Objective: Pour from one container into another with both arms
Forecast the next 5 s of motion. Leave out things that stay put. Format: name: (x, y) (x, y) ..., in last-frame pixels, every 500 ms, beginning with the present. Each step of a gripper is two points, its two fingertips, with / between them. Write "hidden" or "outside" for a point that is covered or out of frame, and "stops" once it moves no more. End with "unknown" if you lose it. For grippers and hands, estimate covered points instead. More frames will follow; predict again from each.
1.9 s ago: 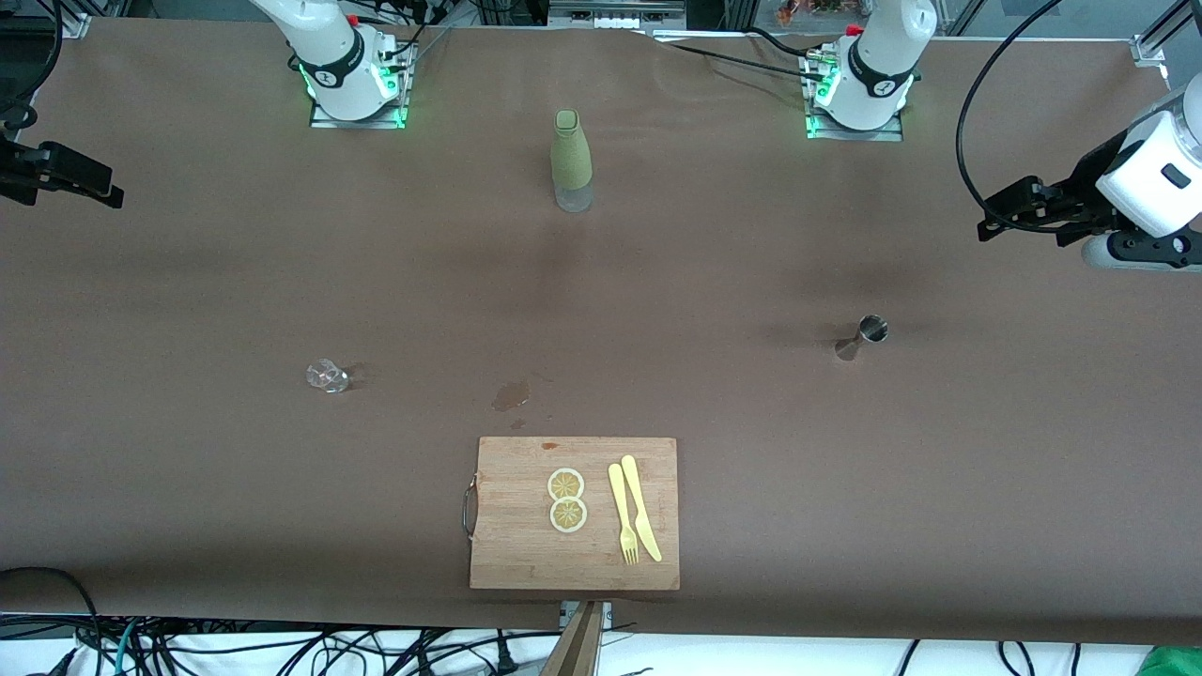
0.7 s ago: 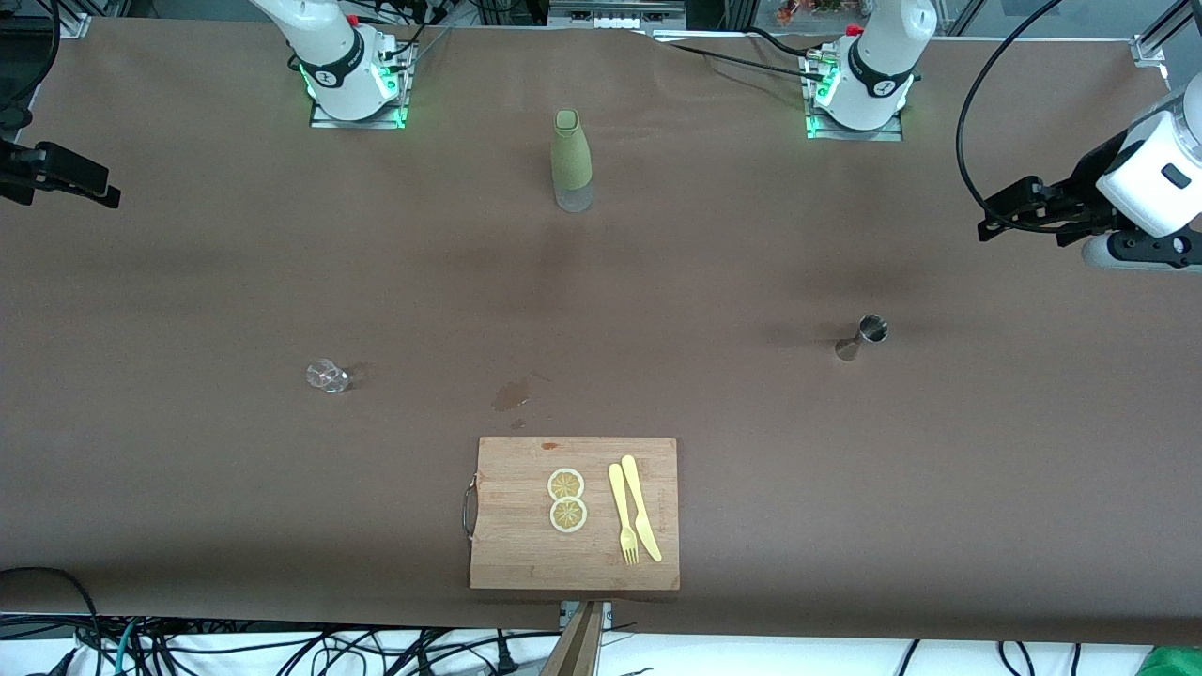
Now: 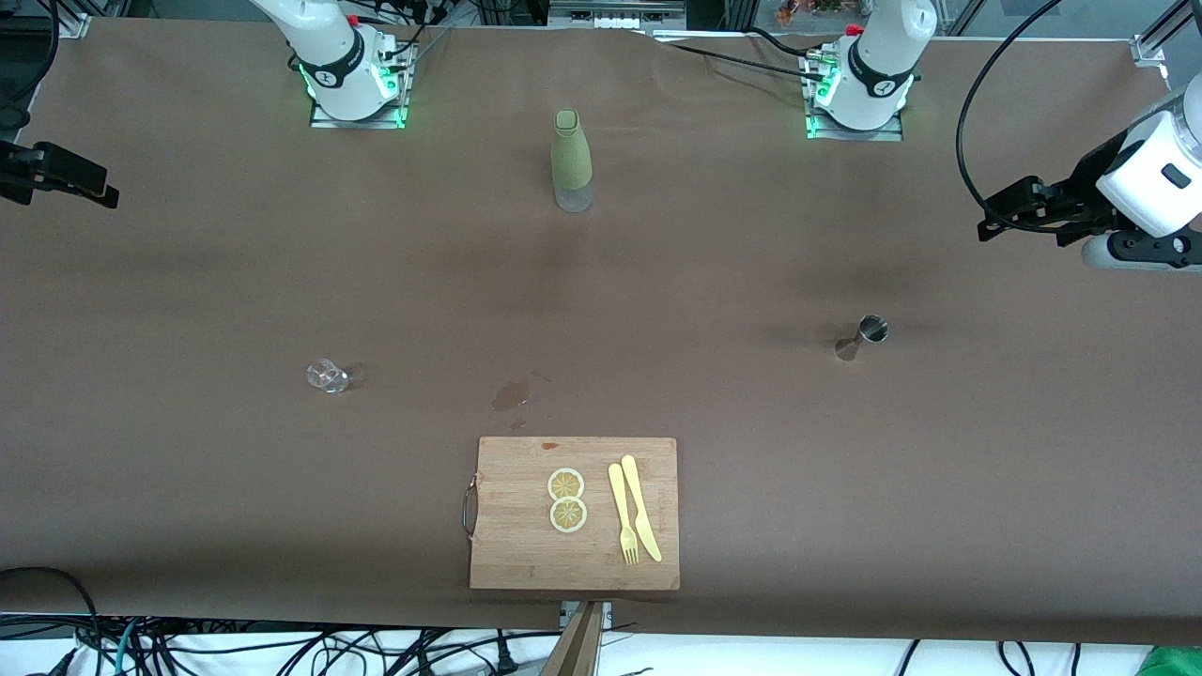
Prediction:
robot's left gripper: (982, 233)/(1054, 237) (982, 233)/(1054, 237) (982, 233)/(1054, 237) (983, 234)/(1054, 237) (986, 235)/(1058, 238) (986, 235)/(1057, 238) (993, 237)/(1063, 239) (993, 236)/(1064, 237) (999, 240)/(1073, 242) (1017, 260)/(1083, 274) (1028, 291)/(1077, 321)
robot's right gripper: (31, 196)/(111, 200) (29, 196)/(109, 200) (26, 195)/(106, 200) (25, 195)/(105, 200) (25, 195)/(105, 200) (25, 195)/(105, 200) (25, 195)/(105, 200) (27, 204)/(107, 210) (88, 247)/(159, 251) (125, 272)/(192, 274) (149, 349)/(202, 320)

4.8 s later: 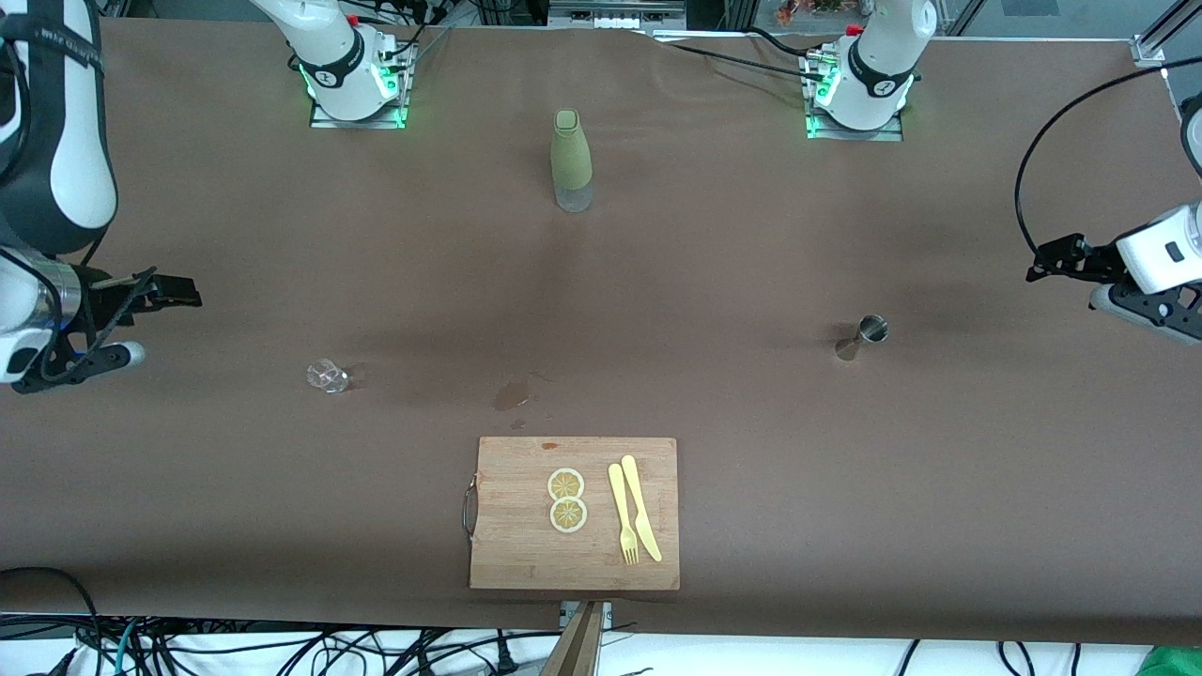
robot's left gripper: (1030, 277)/(1087, 302) (1016, 305)/(1052, 342) (970, 325)/(988, 371) (946, 339)/(958, 388) (922, 337)/(928, 386) (888, 324)/(888, 373) (863, 323)/(861, 370) (852, 320)/(848, 364) (853, 319)/(849, 362) stops
robot's right gripper: (132, 320)/(194, 301) (189, 389)/(221, 347) (265, 425)/(281, 376) (279, 427)/(291, 377) (282, 422)/(293, 372) (286, 415)/(292, 364) (288, 403)/(291, 353) (307, 405)/(312, 356) (321, 397)/(323, 348) (333, 398)/(335, 349) (346, 399)/(348, 350)

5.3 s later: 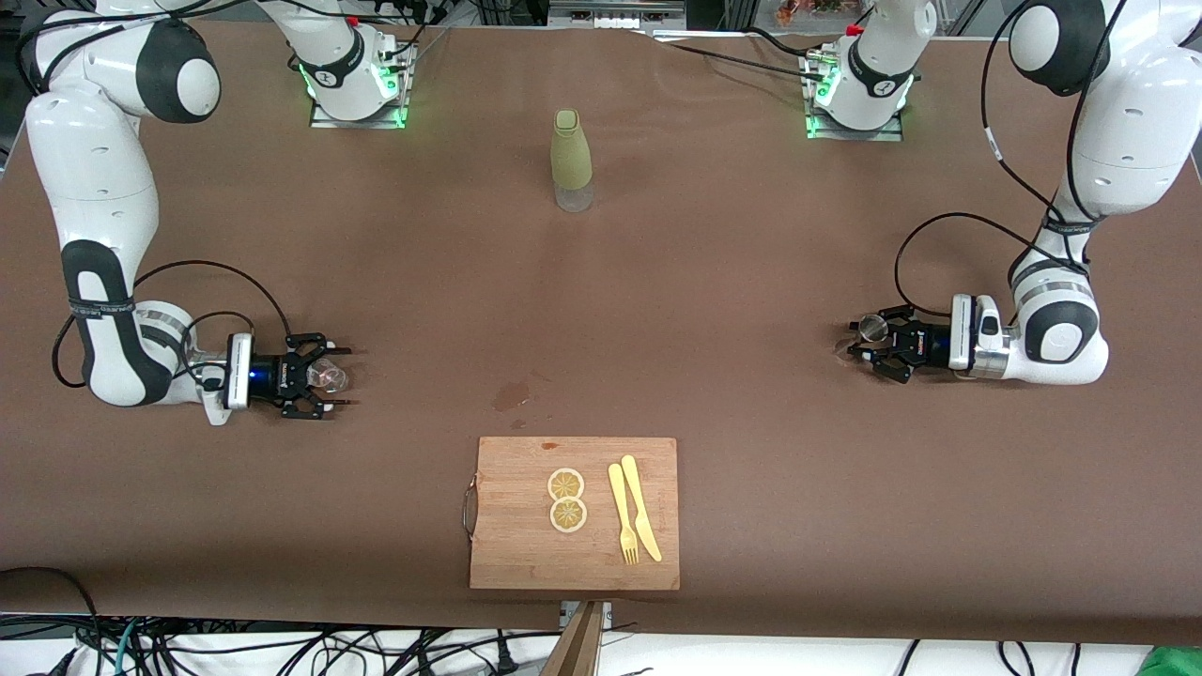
small clear glass: (327, 376) (327, 376) (330, 377) (329, 383) (332, 392) (341, 408) (351, 424) (366, 432) (389, 433) (403, 426) (411, 417)
metal jigger: (860, 338) (860, 338) (866, 340) (867, 350) (819, 358) (728, 357) (637, 355) (568, 362) (524, 374) (509, 381) (499, 381)
robot's left gripper: (849, 327)/(847, 350) (850, 328)/(849, 350) (851, 334)/(851, 345) (871, 350)/(871, 361) (805, 364)/(805, 375) (694, 359)/(693, 370) (627, 351)/(627, 363) (568, 362)/(570, 373) (529, 367)/(532, 379) (514, 379)/(517, 390) (497, 374)/(501, 384)
robot's right gripper: (348, 399)/(350, 352) (356, 393)/(357, 359) (358, 390)/(359, 363) (357, 392)/(359, 373) (358, 399)/(359, 383) (360, 420)/(361, 403) (379, 434)/(380, 417) (399, 440)/(399, 422) (420, 436)/(421, 418) (435, 429)/(435, 411) (443, 421)/(442, 403)

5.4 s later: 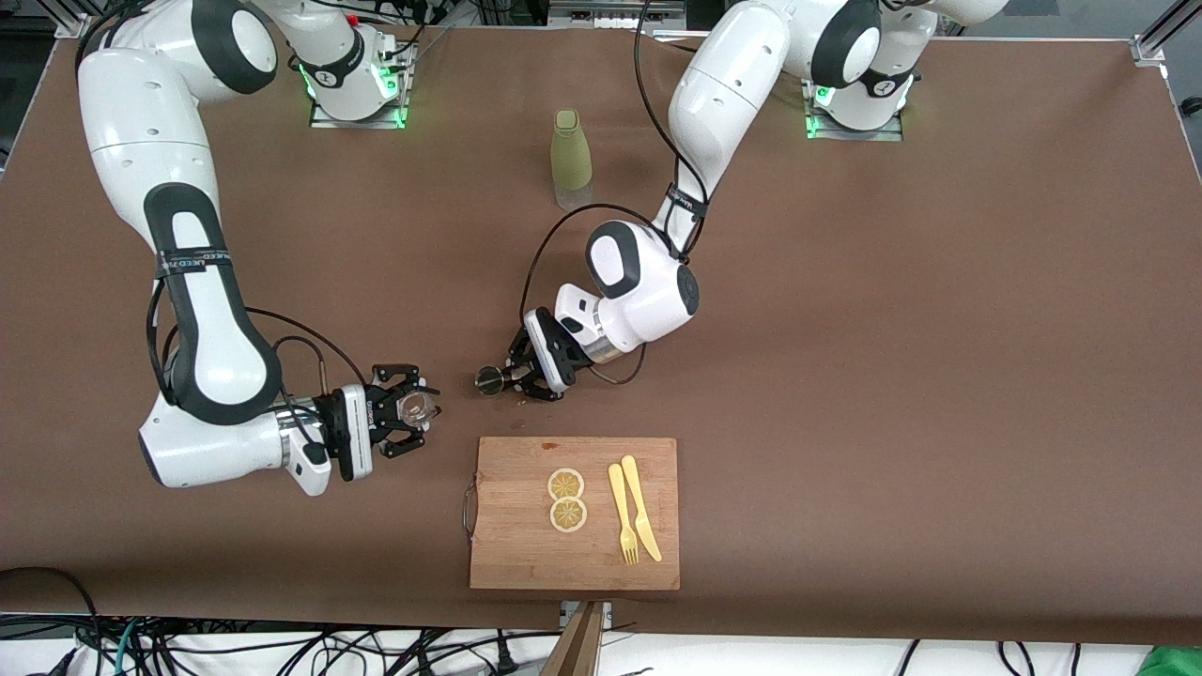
small clear glass: (417, 409) (430, 402) (442, 395) (455, 390) (464, 387) (468, 386) (473, 385) stops
robot's right gripper: (443, 408)/(442, 390) (454, 399)/(452, 381) (463, 394)/(461, 376) (472, 390)/(470, 372) (476, 387)/(475, 370) stops

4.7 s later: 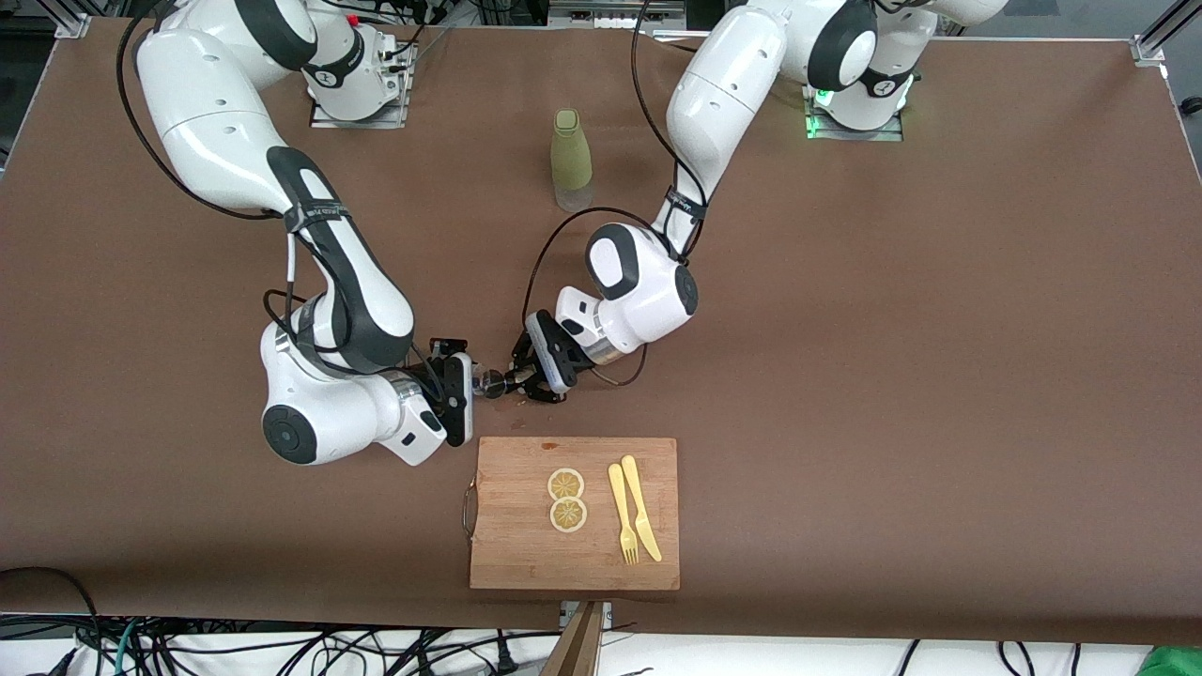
small clear glass: (483, 383) (476, 384) (450, 390) (422, 396) (393, 400) (356, 394) (330, 385) stops
metal jigger: (494, 383) (494, 384) (498, 390) (538, 402) (642, 397) (766, 367) (858, 348) (881, 357) (890, 378) (898, 398) (897, 400)
robot's left gripper: (503, 379)/(508, 390) (504, 380)/(508, 390) (506, 385)/(511, 396) (535, 406)/(538, 419) (629, 390)/(627, 403) (767, 358)/(763, 370) (857, 340)/(852, 350) (869, 347)/(866, 357) (890, 402)/(892, 414) stops
robot's right gripper: (474, 381)/(474, 363) (470, 384)/(469, 365) (458, 391)/(455, 372) (443, 401)/(439, 382) (418, 407)/(414, 388) (381, 399)/(378, 381) (357, 393)/(356, 375) (351, 391)/(352, 373) (347, 399)/(348, 364) (320, 401)/(322, 353) (272, 400)/(274, 350)

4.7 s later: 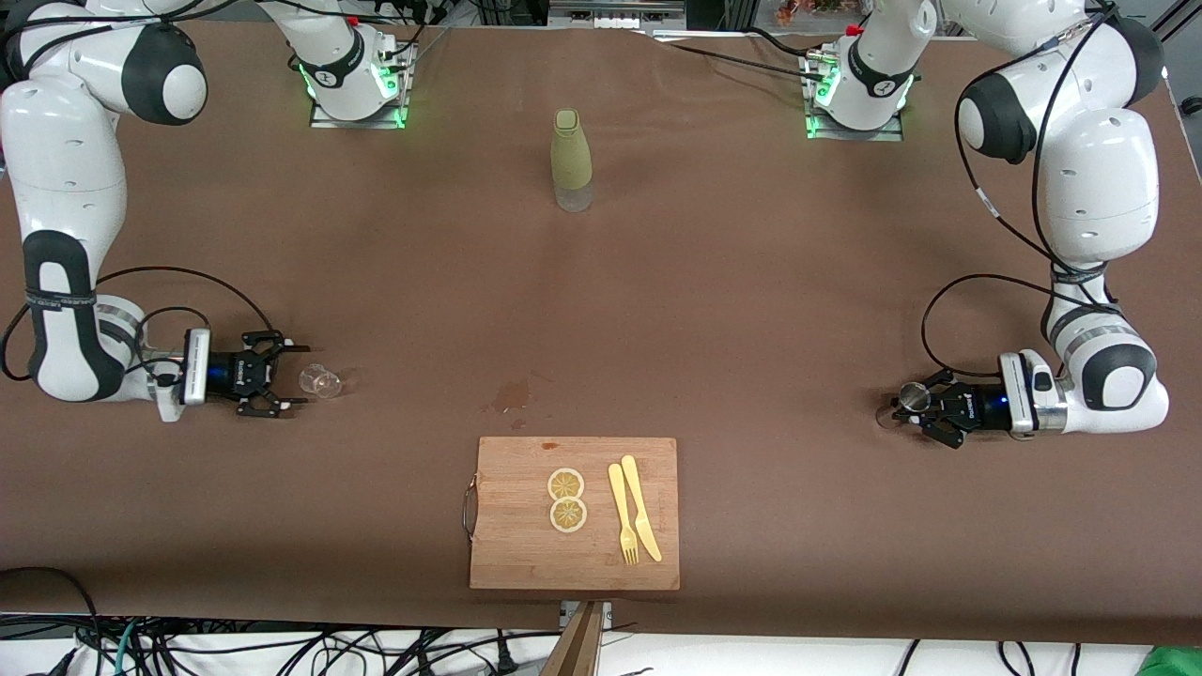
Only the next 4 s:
metal jigger: (901, 406) (894, 398) (887, 390) stops
robot's left gripper: (891, 404)/(892, 415) (885, 394)/(886, 405) (871, 379)/(870, 390) (872, 367)/(870, 398) (942, 374)/(944, 423) (1075, 388)/(1078, 442) (1109, 332)/(1137, 401) (1088, 279)/(1155, 333) (1004, 254)/(1074, 283)
robot's right gripper: (306, 398)/(308, 350) (253, 406)/(255, 355) (208, 416)/(212, 361) (181, 387)/(206, 341) (144, 321)/(204, 299) (131, 254)/(203, 254) (116, 220)/(188, 224) (76, 193)/(153, 200) (79, 197)/(160, 196)

